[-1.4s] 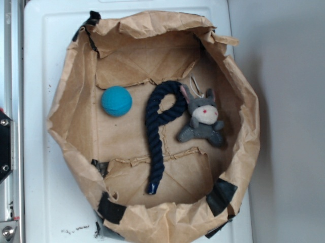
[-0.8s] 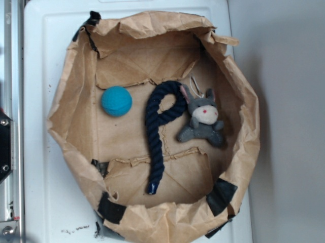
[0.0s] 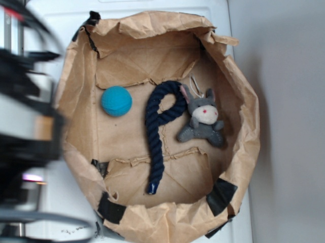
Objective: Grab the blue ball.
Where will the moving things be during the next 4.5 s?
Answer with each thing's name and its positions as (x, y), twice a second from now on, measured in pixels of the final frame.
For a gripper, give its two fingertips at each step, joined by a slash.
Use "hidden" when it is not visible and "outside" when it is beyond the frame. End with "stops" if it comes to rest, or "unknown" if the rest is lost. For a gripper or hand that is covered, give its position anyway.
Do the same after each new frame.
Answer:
black robot gripper: outside outside (125, 111)/(167, 119) (134, 94)/(174, 102) (143, 78)/(182, 85) (148, 67)/(187, 73) (117, 78)/(156, 85) (102, 95)/(139, 102) (103, 100)/(133, 105) (99, 102)/(129, 108)

